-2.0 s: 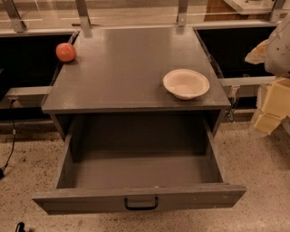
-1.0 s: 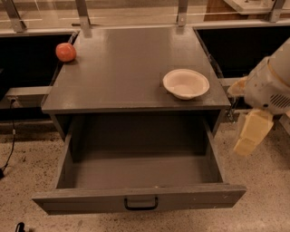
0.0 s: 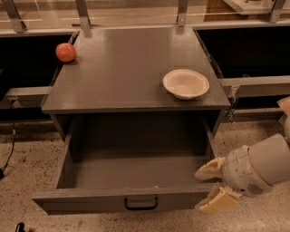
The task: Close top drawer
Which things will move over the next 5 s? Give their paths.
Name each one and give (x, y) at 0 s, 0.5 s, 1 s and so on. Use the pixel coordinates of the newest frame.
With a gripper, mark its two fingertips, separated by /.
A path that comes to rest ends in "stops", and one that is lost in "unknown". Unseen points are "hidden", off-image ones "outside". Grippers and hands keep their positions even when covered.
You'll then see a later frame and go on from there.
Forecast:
grey top drawer: (140, 162) (140, 162) (140, 162) (140, 162) (140, 161) (140, 160) (140, 159) (140, 159) (140, 157) (140, 142) (140, 137)
robot gripper with yellow fingers: (196, 175)/(196, 208) (190, 200)/(191, 207) (190, 203)/(191, 207) (189, 205)/(190, 208) (185, 204)/(185, 208) (180, 203)/(180, 206) (179, 202)/(179, 205) (179, 202)/(179, 205) (180, 194)/(179, 221) (188, 177)/(186, 229) (185, 176)/(182, 220)

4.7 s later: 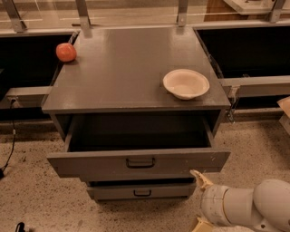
grey top drawer: (140, 137) (140, 137) (140, 137) (140, 137) (140, 137) (140, 137) (140, 137) (139, 129) stops
robot gripper with yellow fingers: (191, 171)/(188, 230) (182, 179)/(179, 214) (173, 187)/(171, 196) (171, 182)/(170, 188) (168, 177)/(168, 180) (169, 173)/(167, 184) (171, 161)/(166, 196) (177, 151)/(169, 210) (176, 154)/(170, 199) (174, 155)/(170, 188) (174, 150)/(171, 189)

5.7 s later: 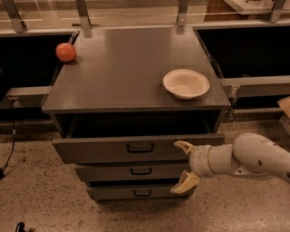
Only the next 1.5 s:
robot gripper with yellow fingers: (174, 144)/(171, 191) (172, 146)/(169, 185) (169, 148)/(168, 179) (168, 149)/(166, 175)

